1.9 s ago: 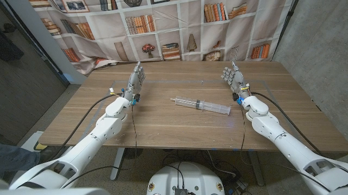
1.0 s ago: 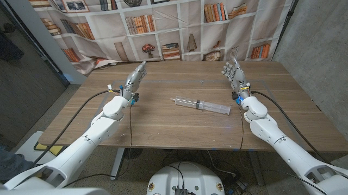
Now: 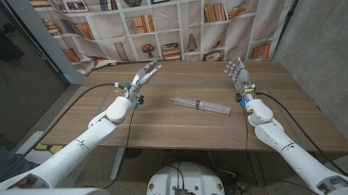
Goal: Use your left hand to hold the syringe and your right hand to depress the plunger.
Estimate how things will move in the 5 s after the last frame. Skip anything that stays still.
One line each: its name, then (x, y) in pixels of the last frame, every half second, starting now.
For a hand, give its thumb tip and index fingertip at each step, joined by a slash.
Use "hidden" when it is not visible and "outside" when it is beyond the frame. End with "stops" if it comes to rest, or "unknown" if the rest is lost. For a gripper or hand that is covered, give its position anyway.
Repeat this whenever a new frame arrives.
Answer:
left robot hand: (161, 66)/(156, 61) (170, 72)/(164, 64) (176, 79)/(169, 68) (179, 83)/(174, 72) (181, 88)/(178, 75) (181, 92)/(181, 78) (181, 95)/(182, 82) (182, 98)/(184, 85) (182, 101)/(185, 89) (183, 103)/(186, 92) (183, 103)/(186, 94)

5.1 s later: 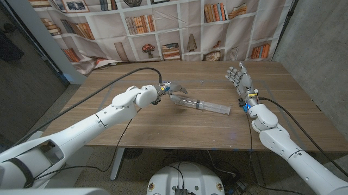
large clear plastic syringe: (201, 105) (201, 105) (201, 105) (201, 105) (201, 105) (201, 105) (201, 104) (201, 103) (201, 102) (200, 100) (200, 97)

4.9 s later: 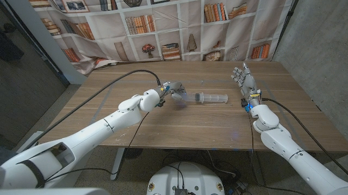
large clear plastic syringe: (200, 97) (200, 93) (200, 89) (200, 84) (201, 82) (202, 79) (203, 76) (203, 76) (204, 74) stops
left robot hand: (181, 100)/(185, 94) (181, 97)/(184, 90) (181, 94)/(183, 86) (181, 92)/(181, 82) (181, 89)/(182, 79) (182, 87)/(183, 77) (182, 85)/(184, 75) (182, 85)/(185, 74) (183, 83)/(186, 72) (185, 83)/(187, 72) (186, 81)/(188, 70)
right robot hand: (245, 63)/(236, 68) (244, 62)/(236, 68) (244, 62)/(236, 68) (244, 62)/(236, 68) (241, 61)/(236, 66) (238, 60)/(235, 65) (235, 59)/(234, 64) (232, 59)/(232, 63) (231, 59)/(231, 63) (231, 59)/(231, 62) (227, 59)/(228, 63)

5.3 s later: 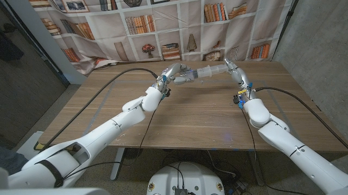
large clear plastic syringe: (203, 73) (203, 72) (203, 72) (203, 72) (202, 72) (201, 72) (200, 73) (198, 74) (196, 76) (194, 77) (193, 77)
left robot hand: (186, 80)/(188, 69) (189, 79)/(191, 68) (192, 79)/(193, 68) (193, 78)/(194, 68) (194, 78)/(195, 68) (194, 78)/(195, 67) (193, 79)/(194, 68) (191, 80)/(192, 69) (189, 82)/(190, 71) stops
right robot hand: (226, 59)/(226, 63) (223, 60)/(225, 64) (222, 61)/(223, 64) (220, 61)/(221, 65) (218, 61)/(219, 65) (217, 61)/(218, 65) (217, 63)/(218, 66) (220, 62)/(220, 66) (223, 62)/(222, 65) (225, 61)/(223, 65) (226, 61)/(225, 64)

